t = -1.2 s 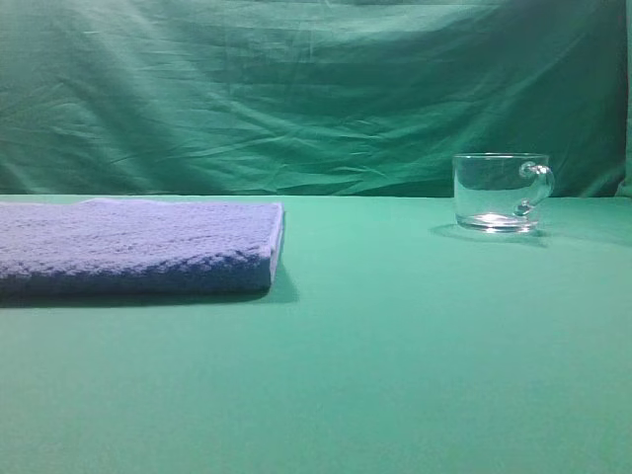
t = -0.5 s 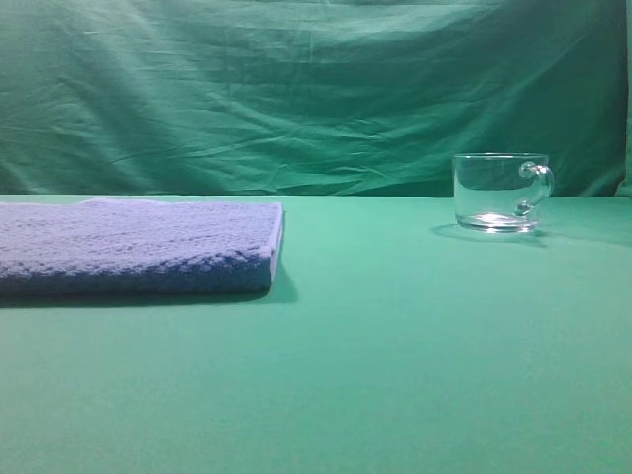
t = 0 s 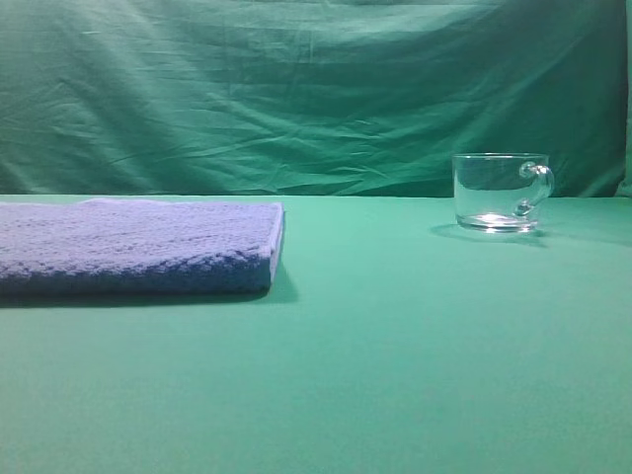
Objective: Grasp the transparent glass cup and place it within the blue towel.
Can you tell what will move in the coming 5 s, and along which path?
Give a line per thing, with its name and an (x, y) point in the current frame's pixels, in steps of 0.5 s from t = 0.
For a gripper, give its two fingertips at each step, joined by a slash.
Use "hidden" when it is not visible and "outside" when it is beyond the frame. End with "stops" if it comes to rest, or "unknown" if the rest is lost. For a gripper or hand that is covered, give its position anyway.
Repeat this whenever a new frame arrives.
transparent glass cup: (501, 193) (501, 193) (501, 193) (501, 193) (501, 193) (501, 193) (501, 193) (498, 191) (487, 180) (425, 127) (256, 61)
black robot gripper: outside outside outside outside outside (527, 106)/(571, 109) (499, 177)/(579, 178) (501, 198)/(558, 195) (510, 180)/(545, 178) (459, 121)/(480, 120) (288, 59)/(309, 60)

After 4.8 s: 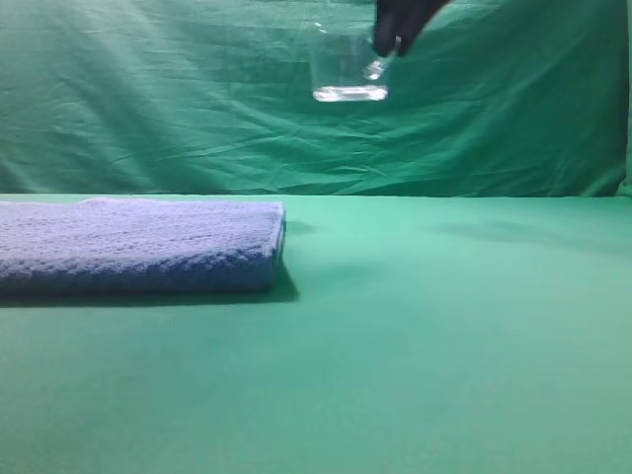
transparent glass cup: (350, 62) (121, 64) (32, 192) stops
black robot gripper: (382, 55)/(401, 55) (152, 69)/(176, 72) (59, 198)/(85, 196) (29, 166)/(146, 153) outside outside outside outside outside outside outside

